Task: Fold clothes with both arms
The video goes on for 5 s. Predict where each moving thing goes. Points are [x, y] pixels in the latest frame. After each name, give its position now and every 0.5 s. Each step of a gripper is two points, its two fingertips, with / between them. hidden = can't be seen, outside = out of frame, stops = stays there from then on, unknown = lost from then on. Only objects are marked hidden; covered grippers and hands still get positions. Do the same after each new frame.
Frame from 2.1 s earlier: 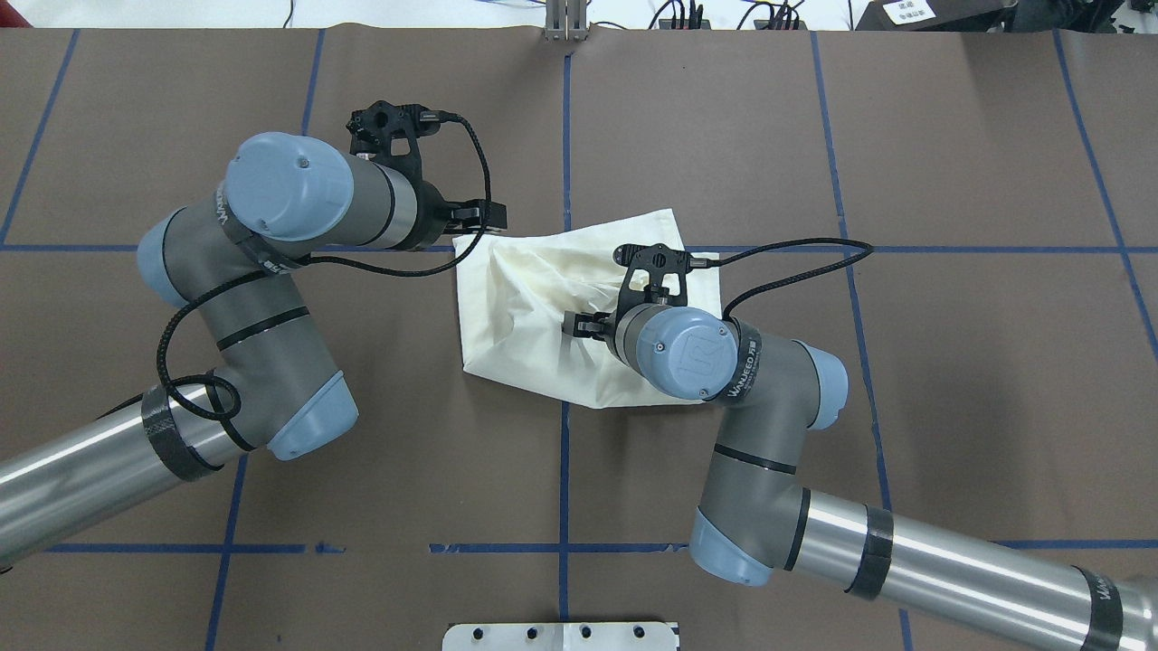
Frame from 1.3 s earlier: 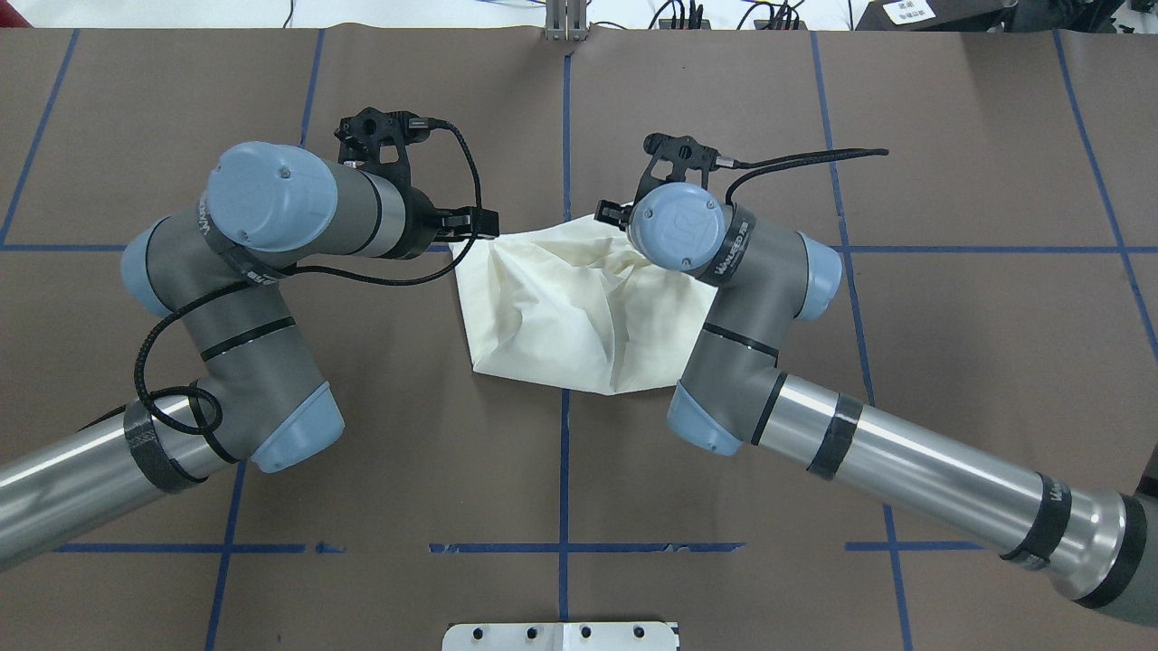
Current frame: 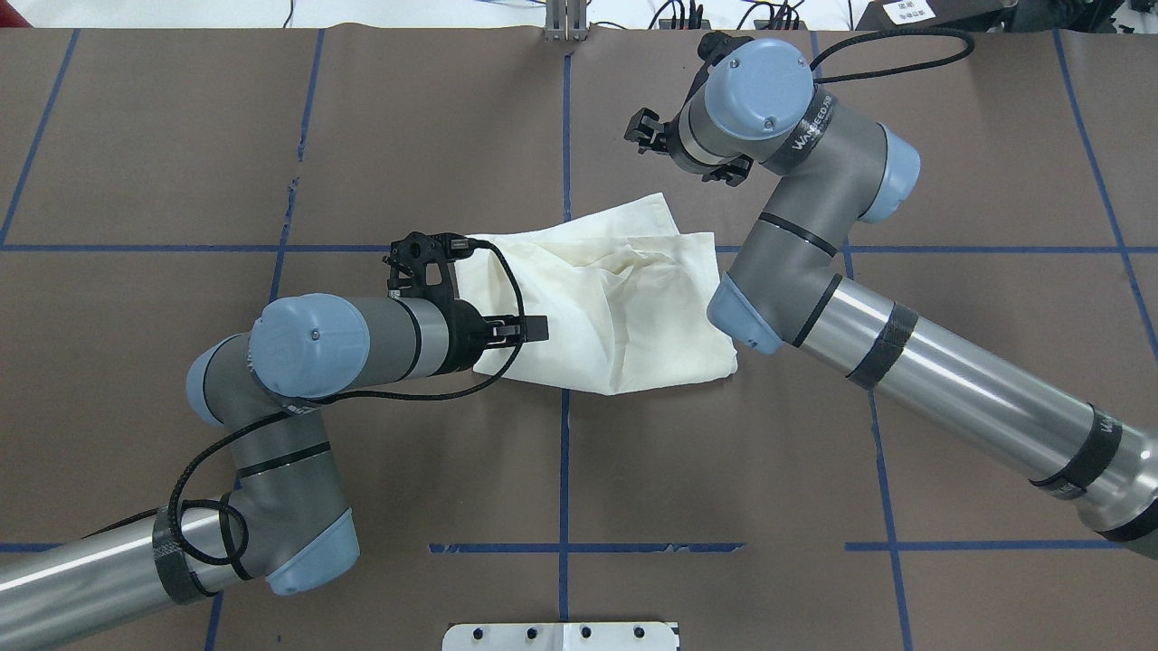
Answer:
cream folded shirt: [597, 302] [596, 303] [595, 304] [589, 310] [582, 315] [581, 316] [581, 316] [581, 316] [568, 324] stops
robot's left gripper: [496, 332]/[545, 328] [514, 339]/[530, 338] [510, 356]/[512, 356] [488, 377]/[490, 377] [484, 376]/[495, 376] [465, 338]/[518, 333] [495, 345]/[556, 333] [489, 367]/[549, 356] [463, 377]/[522, 367] [457, 360]/[518, 355] [403, 299]/[467, 300]
robot's right gripper: [645, 148]/[703, 173] [648, 149]/[706, 174] [649, 149]/[708, 174] [651, 150]/[709, 175] [649, 151]/[709, 175] [648, 151]/[708, 175] [650, 152]/[710, 176] [655, 155]/[715, 178] [655, 155]/[715, 179] [655, 162]/[716, 184] [703, 168]/[767, 180]

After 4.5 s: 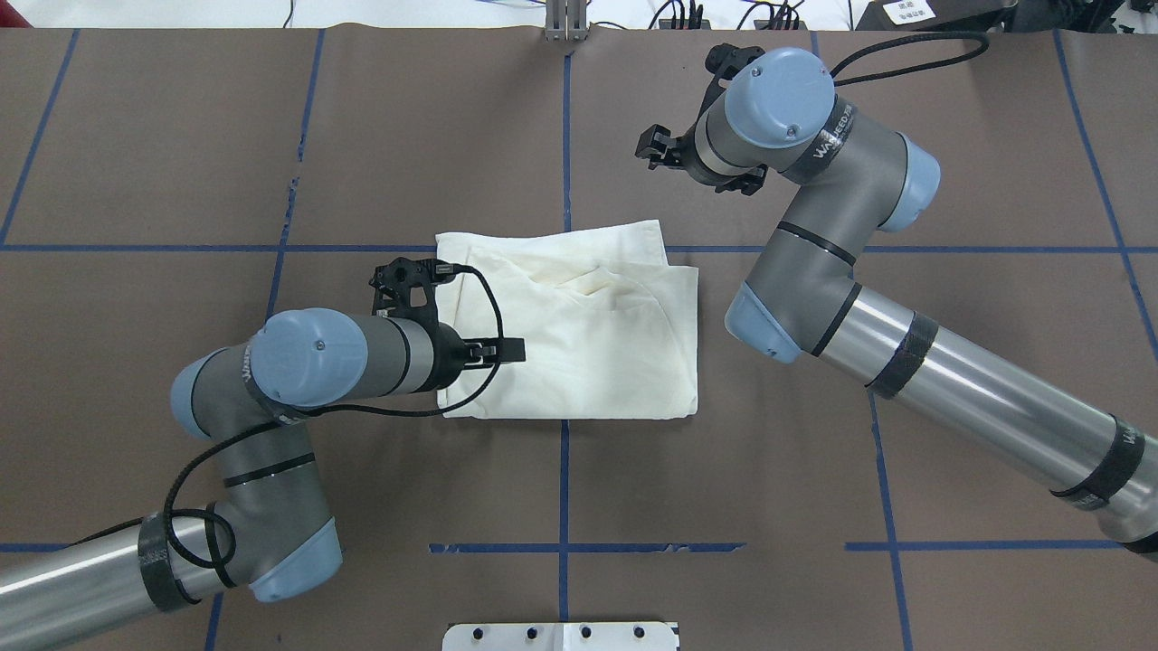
robot's left gripper: [457, 358]/[517, 353] [400, 297]/[463, 298] [249, 242]/[321, 260] outside/[69, 217] outside outside outside outside outside stops
robot's right gripper: [655, 163]/[716, 184] [706, 168]/[771, 179] [885, 167]/[957, 161] [1150, 198]/outside outside outside outside outside outside outside outside

